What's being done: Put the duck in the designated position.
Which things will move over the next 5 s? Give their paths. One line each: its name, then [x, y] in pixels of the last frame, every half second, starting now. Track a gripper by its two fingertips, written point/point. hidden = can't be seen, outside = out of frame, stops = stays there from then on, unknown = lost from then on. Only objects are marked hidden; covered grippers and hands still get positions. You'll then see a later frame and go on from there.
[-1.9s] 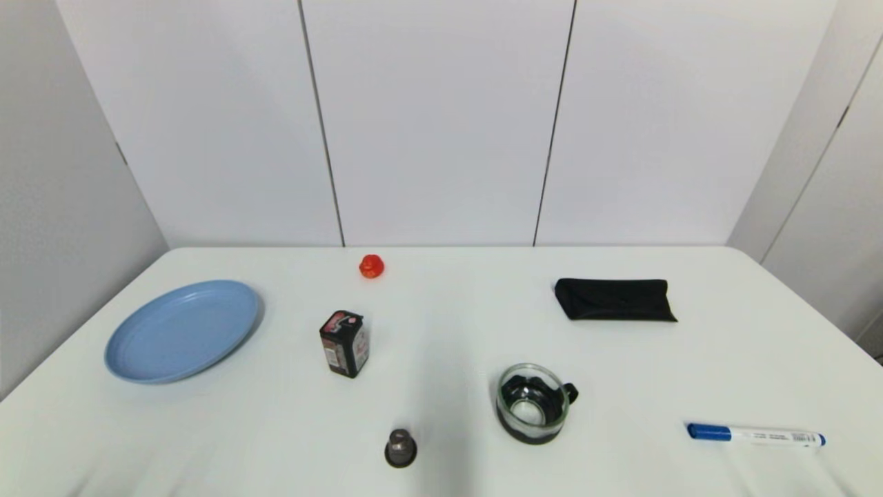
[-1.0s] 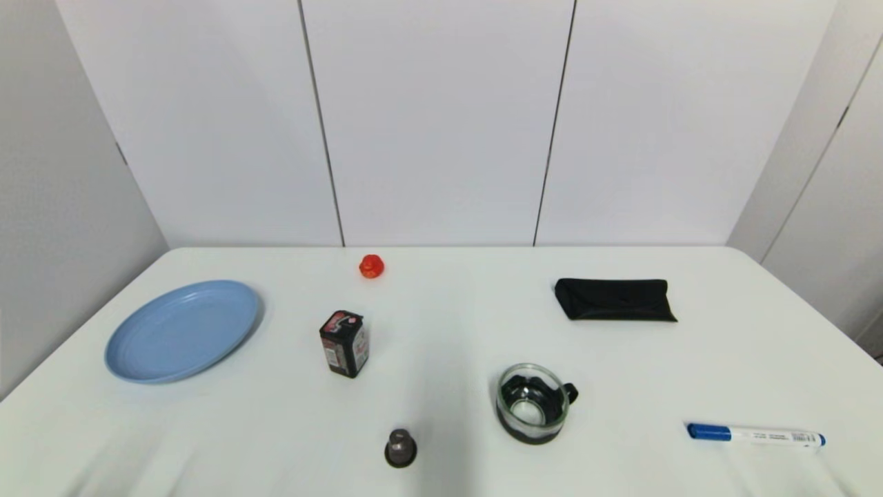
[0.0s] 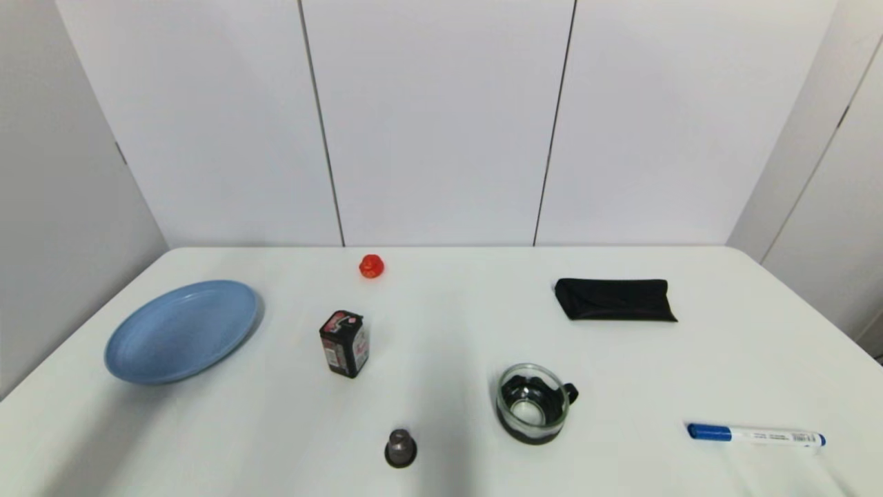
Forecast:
small red toy duck: [371, 266] [371, 266] [371, 266] [371, 266] [371, 266] [371, 266] hidden hidden hidden [373, 268] [360, 241]
robot's left gripper: outside [29, 36]/[128, 42] [233, 96]/[299, 108] [320, 179]/[371, 193] [347, 236]/[391, 250] [354, 248]/[399, 262] [356, 257]/[400, 270] [356, 256]/[400, 268] [362, 258]/[392, 267] [367, 261]/[384, 266] [357, 239]/[374, 243]

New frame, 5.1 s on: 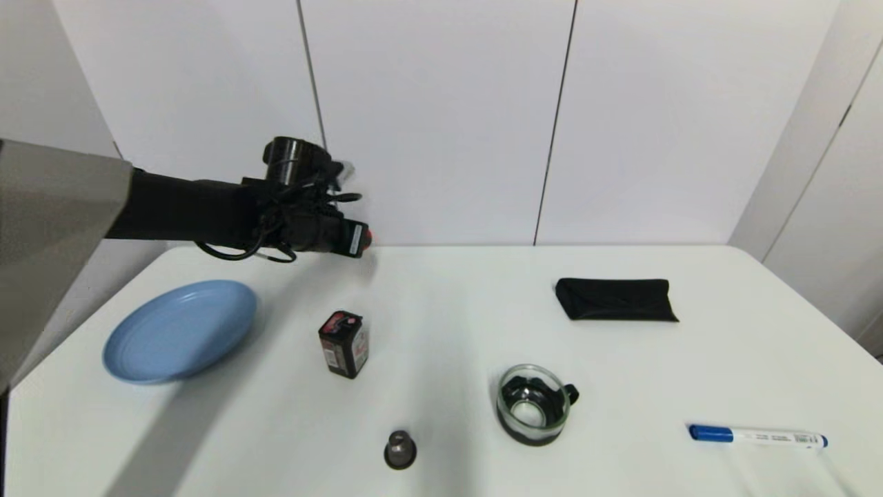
small red toy duck: [359, 237] [310, 192] [261, 208] [273, 264] [287, 315] [290, 326] [292, 332] stops
robot's left gripper: [354, 234]/[371, 238] [297, 184]/[316, 189] [252, 205]/[272, 210] [264, 274]/[281, 280] [280, 312]/[295, 318] [284, 323]/[299, 328] [284, 327]/[303, 334] [276, 308]/[316, 323] [248, 235]/[303, 250] [150, 156]/[231, 173] [41, 203]/[141, 227]

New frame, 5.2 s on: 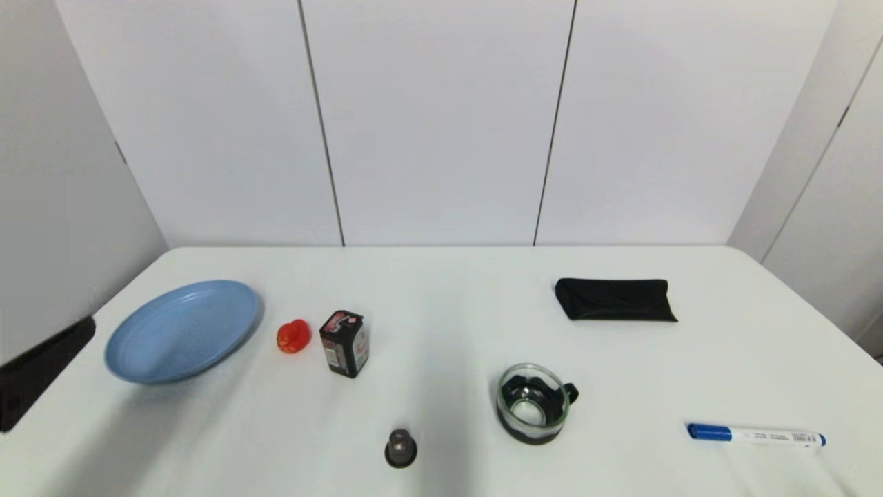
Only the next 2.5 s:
robot's left gripper: outside/[97, 315] outside/[84, 486] outside outside stops

